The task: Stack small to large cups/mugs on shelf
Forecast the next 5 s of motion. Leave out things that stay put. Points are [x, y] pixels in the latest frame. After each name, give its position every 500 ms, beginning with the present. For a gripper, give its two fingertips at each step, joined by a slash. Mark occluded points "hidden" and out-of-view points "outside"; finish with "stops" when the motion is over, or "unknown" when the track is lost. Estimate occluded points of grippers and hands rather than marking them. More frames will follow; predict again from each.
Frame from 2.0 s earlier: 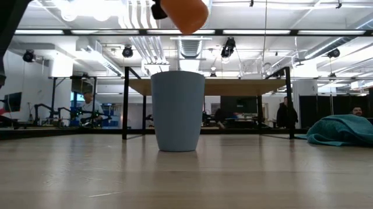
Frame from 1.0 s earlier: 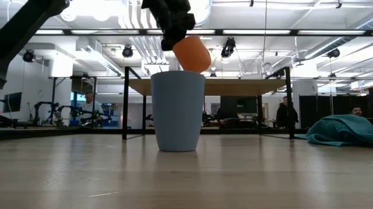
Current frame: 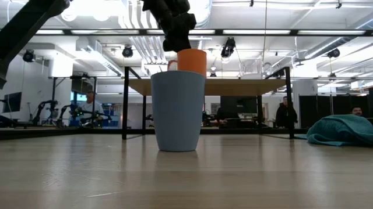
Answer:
orange mug: [191, 65] [191, 65] [191, 65] [201, 64] [212, 63] [219, 62] stops
robot's left gripper: [190, 55]/[192, 52] [181, 51]/[182, 48] [173, 55]/[174, 53] [179, 59]/[179, 57] [180, 39]/[180, 37] [181, 37]/[181, 35] [175, 22]/[176, 19] outside outside [165, 19]/[163, 11] [173, 36]/[172, 28]
robot's right gripper: outside outside outside outside outside outside [226, 15]/[226, 15] [217, 12]/[218, 13] outside/[211, 0] outside outside

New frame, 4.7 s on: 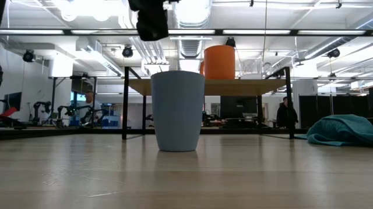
blue-gray cup: [178, 110] [178, 110] [178, 110] [176, 108] [180, 110] [181, 111] [181, 111] [177, 106] [174, 85] [174, 42] [170, 52]
robot's left gripper: [164, 29]/[162, 21] [179, 49]/[178, 42] [179, 70]/[179, 64] [168, 85]/[168, 80] [175, 79]/[174, 73] [185, 75]/[184, 69] [179, 86]/[179, 82] [181, 99]/[181, 96] [180, 73]/[180, 73] [177, 24]/[177, 24] [168, 50]/[168, 50]

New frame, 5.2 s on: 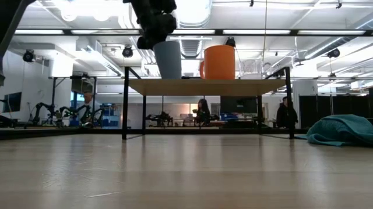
robot's left gripper: [166, 57]/[166, 57] [160, 61]/[160, 61] [166, 55]/[168, 53] [168, 19]/[170, 16] outside outside outside outside outside outside outside
robot's right gripper: outside outside outside outside outside outside outside [245, 16]/[246, 17] [240, 14]/[241, 14] [243, 10]/[244, 11] outside

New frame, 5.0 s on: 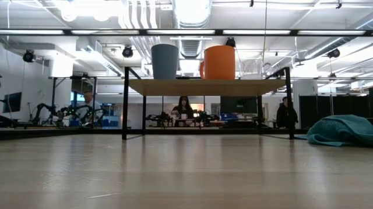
robot's left gripper: outside outside outside outside outside outside [91, 23]/[87, 17] [98, 38]/[96, 33] [100, 45]/[98, 40] [101, 56]/[98, 52] [101, 60]/[98, 55]
robot's right gripper: outside outside outside outside outside outside outside [290, 4]/[289, 6] [287, 22]/[286, 23] [288, 36]/[286, 38] [289, 43]/[287, 44]

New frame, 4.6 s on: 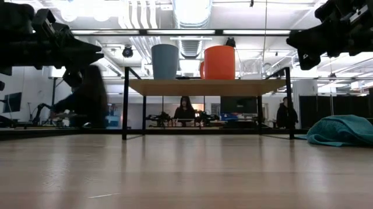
robot's left gripper: [101, 57]/[98, 52] [101, 60]/[98, 56] [103, 74]/[101, 69] [105, 42]/[103, 37] [104, 47]/[101, 43] [104, 47]/[101, 43] [98, 35]/[95, 31] [96, 30]/[92, 26] stops

